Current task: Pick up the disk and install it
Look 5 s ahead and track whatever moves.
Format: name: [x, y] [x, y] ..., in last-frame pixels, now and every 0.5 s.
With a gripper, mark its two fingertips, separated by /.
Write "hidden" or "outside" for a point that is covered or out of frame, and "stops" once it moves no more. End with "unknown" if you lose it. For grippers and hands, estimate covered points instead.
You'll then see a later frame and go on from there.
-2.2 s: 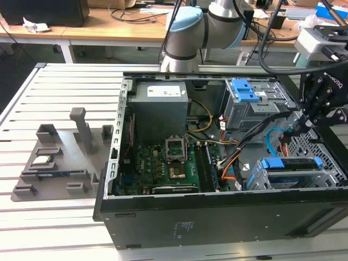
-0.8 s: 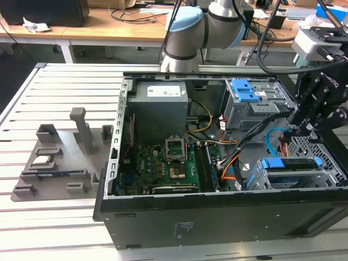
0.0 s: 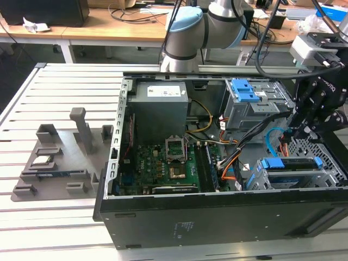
black SATA power connector: [285, 140] [285, 139] [285, 139] [284, 139] [285, 139] [295, 144] [301, 151] [305, 158] stops
black two-finger gripper: [283, 133]/[287, 140] [283, 134]/[287, 140] [282, 135]/[286, 140] [282, 136]/[286, 140] [282, 136]/[286, 140] [292, 143]/[296, 146] [299, 149]/[303, 153] [303, 156]/[307, 160] [302, 156]/[306, 160] stops

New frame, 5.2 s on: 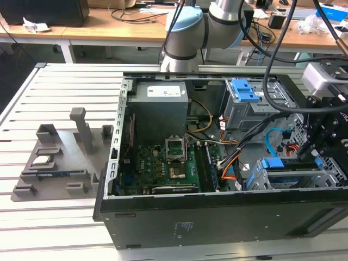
black two-finger gripper: [300, 156]/[303, 159] [299, 156]/[303, 160] [299, 156]/[303, 160] [300, 154]/[304, 159] [305, 146]/[310, 150] [310, 138]/[315, 141] [309, 135]/[315, 142] [308, 132]/[315, 142] [306, 128]/[314, 141] [289, 127]/[295, 139] [279, 127]/[284, 138]

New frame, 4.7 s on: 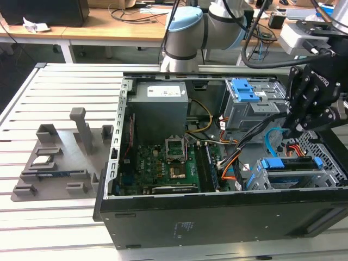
blue SATA cable connector: [287, 134] [286, 133] [283, 133] [285, 140] [287, 145] [289, 149] [291, 152] [293, 155] [293, 158] stops
black two-finger gripper: [282, 127]/[287, 138] [280, 128]/[284, 137] [280, 132]/[284, 137] [282, 138]/[286, 144] [284, 144]/[288, 149] [285, 147]/[290, 152] [287, 150]/[291, 155] [288, 153]/[293, 158] [289, 156]/[293, 160] [289, 151]/[294, 158] [294, 142]/[299, 148]

